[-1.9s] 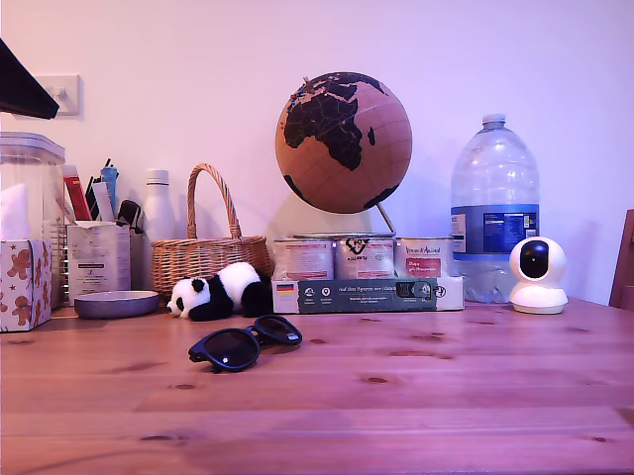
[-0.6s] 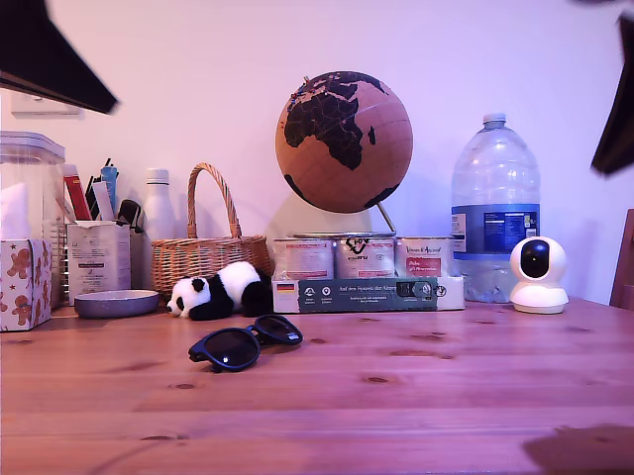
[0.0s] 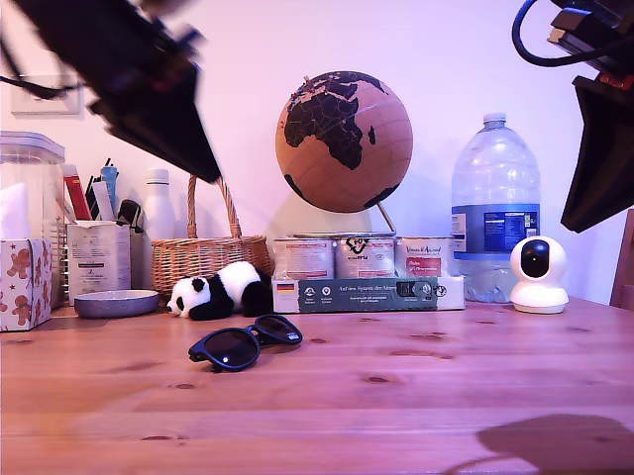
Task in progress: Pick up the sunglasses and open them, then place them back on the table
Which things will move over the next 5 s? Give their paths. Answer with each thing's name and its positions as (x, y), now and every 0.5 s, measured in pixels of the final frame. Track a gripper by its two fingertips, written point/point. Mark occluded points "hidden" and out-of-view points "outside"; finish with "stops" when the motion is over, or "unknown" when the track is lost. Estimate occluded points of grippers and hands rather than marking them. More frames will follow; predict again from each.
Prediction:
black sunglasses: (246, 342) (246, 342) (246, 342) (246, 342) (246, 342) (246, 342) (248, 341) (250, 340) (255, 332) (263, 314) (283, 251)
robot's left gripper: (214, 177)/(214, 177) (248, 229)/(264, 230) (234, 282)/(260, 291) (245, 309)/(271, 320) (245, 309)/(271, 317) (247, 329)/(274, 337) (251, 340)/(270, 346) (257, 341)/(265, 343) (253, 341)/(258, 344) (259, 341)/(262, 344) (297, 231)/(298, 232)
robot's right gripper: (565, 228)/(566, 228) (563, 228)/(564, 229) (564, 229)/(565, 229) (562, 229)/(563, 229) (562, 229)/(563, 229) (564, 230)/(565, 231) (569, 234)/(570, 235) (569, 234)/(570, 235) (564, 230)/(565, 231) (568, 230)/(569, 230) (595, 230)/(596, 230)

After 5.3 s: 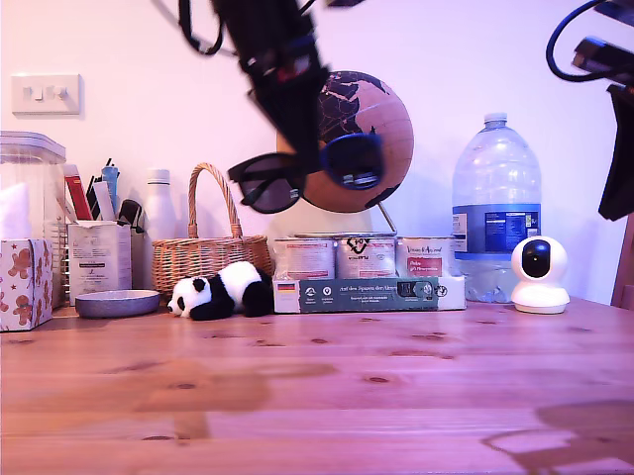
black sunglasses: (306, 172) (342, 171) (311, 264) (289, 316) (304, 233) (308, 218) (309, 220) (323, 217) (340, 212) (358, 208) (372, 212)
robot's left gripper: (320, 166)/(321, 167) (346, 166)/(347, 167) (318, 257)/(318, 259) (292, 319)/(291, 322) (307, 216)/(307, 220) (308, 218)/(308, 221) (308, 220)/(308, 223) (315, 219)/(315, 222) (336, 218)/(336, 221) (360, 213)/(360, 216) (369, 215)/(369, 219)
robot's right gripper: (603, 215)/(605, 216) (563, 199)/(563, 199) (507, 189)/(507, 189) (448, 227)/(448, 227) (406, 196)/(409, 210) (415, 207)/(418, 223) (407, 218)/(410, 234) (393, 241)/(396, 254) (389, 254)/(393, 261) (369, 244)/(375, 246) (379, 241)/(389, 241)

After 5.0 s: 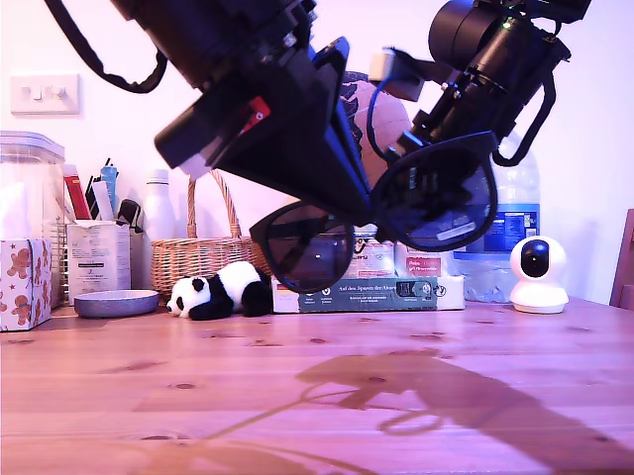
black sunglasses: (372, 212) (350, 220) (334, 223) (336, 223) (337, 220) (341, 217) (341, 221) (340, 226) (335, 227) (324, 227) (307, 226)
robot's left gripper: (369, 215)/(369, 219) (340, 223)/(340, 227) (332, 226)/(330, 229) (325, 228)/(324, 231) (329, 228)/(328, 231) (339, 216)/(337, 219) (336, 223)/(335, 226) (331, 224)/(330, 227) (321, 226)/(320, 230) (317, 227)/(316, 230) (310, 227)/(310, 230)
robot's right gripper: (379, 241)/(389, 241) (418, 220)/(429, 225) (400, 206)/(412, 217) (377, 191)/(399, 215) (348, 176)/(370, 205) (362, 203)/(385, 223) (382, 223)/(408, 235) (399, 230)/(429, 237) (426, 230)/(457, 236) (378, 202)/(406, 211) (445, 183)/(473, 191)

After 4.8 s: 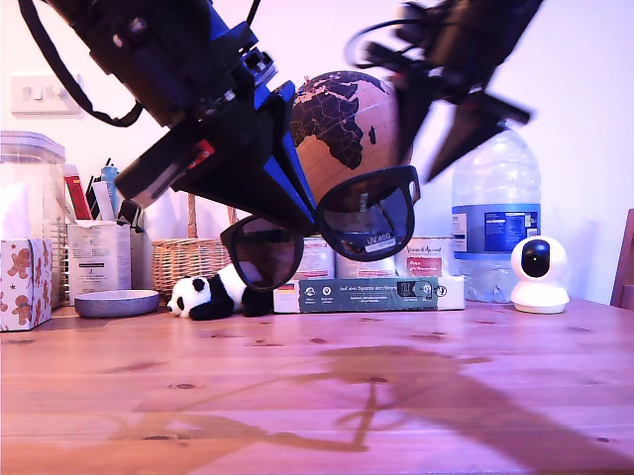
black sunglasses: (321, 228) (286, 224) (279, 261) (317, 247) (296, 338) (336, 362) (334, 367) stops
robot's left gripper: (317, 227)/(316, 230) (286, 231)/(287, 233) (294, 235)/(296, 237) (333, 238)/(336, 239) (327, 332)/(330, 333) (376, 326)/(385, 327) (404, 314)/(426, 315) (417, 205)/(417, 205) (368, 111)/(368, 111) (312, 55)/(312, 55) outside
robot's right gripper: (395, 176)/(422, 185) (468, 188)/(497, 194) (470, 189)/(499, 196) (475, 192)/(504, 198) (484, 194)/(513, 199) (493, 197)/(522, 202) (493, 197)/(521, 201) (511, 201)/(513, 201) (497, 191)/(497, 191) (533, 47)/(534, 47) (562, 19)/(563, 19)

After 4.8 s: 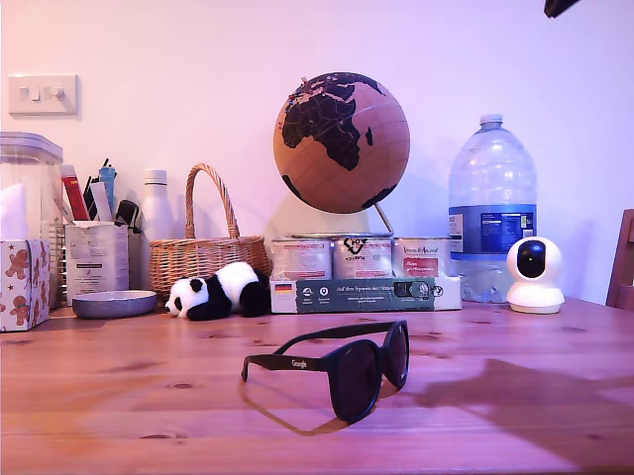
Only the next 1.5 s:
robot's left gripper: outside (161, 52)/(162, 52) (74, 96)/(74, 96) (27, 44)/(27, 44)
robot's right gripper: (550, 12)/(551, 12) (611, 67)/(612, 67) outside outside

